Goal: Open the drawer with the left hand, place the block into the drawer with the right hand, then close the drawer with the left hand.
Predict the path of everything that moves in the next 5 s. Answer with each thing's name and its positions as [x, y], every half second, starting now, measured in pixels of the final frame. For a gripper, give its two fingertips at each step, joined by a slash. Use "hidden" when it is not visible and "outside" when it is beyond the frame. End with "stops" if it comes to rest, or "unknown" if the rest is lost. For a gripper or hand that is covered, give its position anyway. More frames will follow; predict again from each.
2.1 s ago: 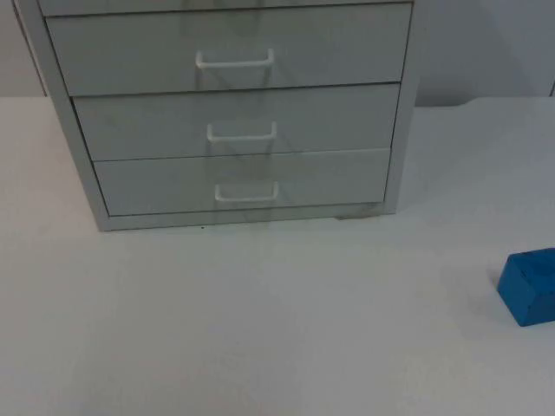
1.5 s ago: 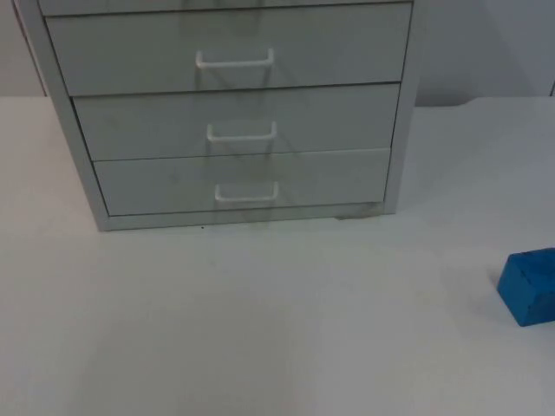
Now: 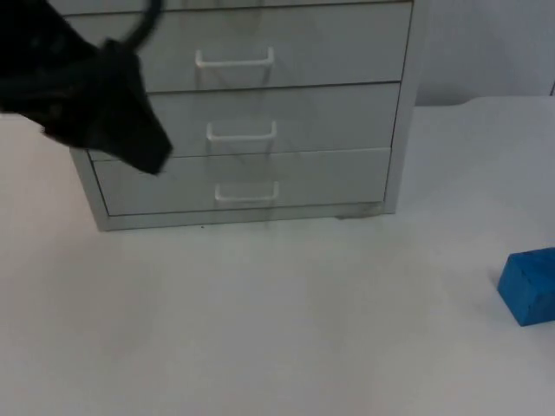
grey drawer with white handle: [244, 183] [244, 183] [244, 183] [244, 183] [244, 183] [244, 183] [244, 183] [244, 183] [245, 205] [246, 243] [246, 255]
robot's left gripper: [83, 129]/[152, 161] [228, 248]/[258, 323] [261, 243]/[269, 297] [263, 229]/[264, 280] [250, 203]/[255, 253] [234, 192]/[243, 239] [235, 201]/[239, 246] [238, 213]/[238, 217] [240, 260]/[240, 265] [245, 366]/[245, 372] [240, 340]/[245, 407]

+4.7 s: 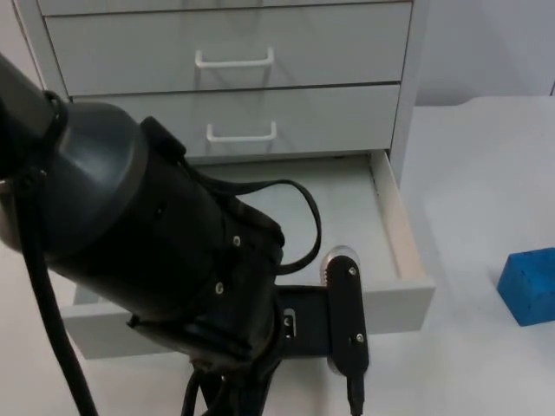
grey drawer with white handle: [247, 258] [246, 252] [245, 246] stops
blue block: [533, 286] [533, 286] [533, 286] [533, 286] [533, 286] [533, 286] [533, 286] [533, 286] [533, 286] [540, 261] [550, 224]
robot's left gripper: [244, 368]/[244, 373] [239, 316]/[249, 406] [225, 253]/[254, 353] [12, 94]/[95, 151] outside outside outside outside outside outside outside
robot's right gripper: outside outside outside outside outside outside outside outside [501, 288]/outside [519, 303]/outside outside

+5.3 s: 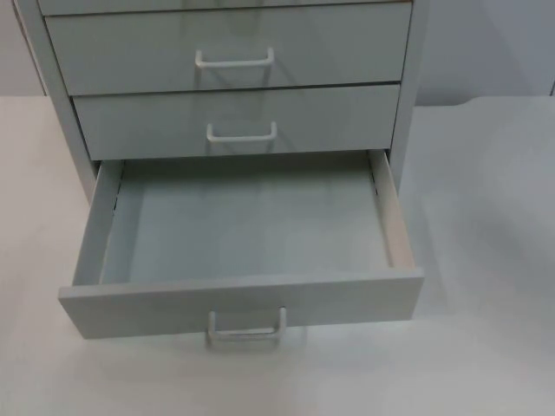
blue block: hidden [419, 198] [344, 216] [325, 236] [325, 248] stops
robot's right gripper: outside [416, 203]/[464, 191] [301, 221]/[346, 212] [298, 238]/[340, 232] [289, 244]/[348, 235] [298, 169]/[370, 156] [381, 214]/[457, 195] [511, 163]/outside outside outside outside

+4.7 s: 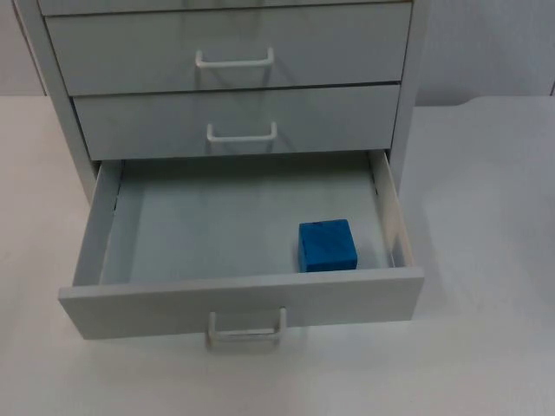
grey drawer with white handle: [245, 246] [245, 246] [245, 246] [245, 246] [245, 246] [245, 246] [244, 240] [244, 232] [242, 212] [242, 191] [243, 184]
blue block: [328, 248] [328, 248] [328, 248] [328, 248] [328, 248] [328, 248] [326, 238] [324, 225] [319, 192] [314, 165] hidden
robot's left gripper: outside outside [86, 198]/[86, 198] [185, 280]/[185, 280] [209, 333]/[209, 333] [214, 324]/[214, 324] [228, 322]/[228, 322] [233, 299]/[233, 299] [217, 237]/[217, 237] [224, 198]/[224, 198] [225, 191]/[225, 191]

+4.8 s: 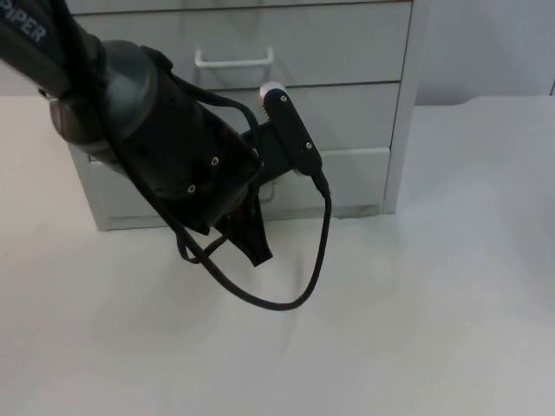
robot's left gripper: [226, 191]/[226, 191] [244, 205]/[244, 205] [283, 177]/[283, 177] [231, 8]/[231, 8] outside outside outside outside outside outside outside

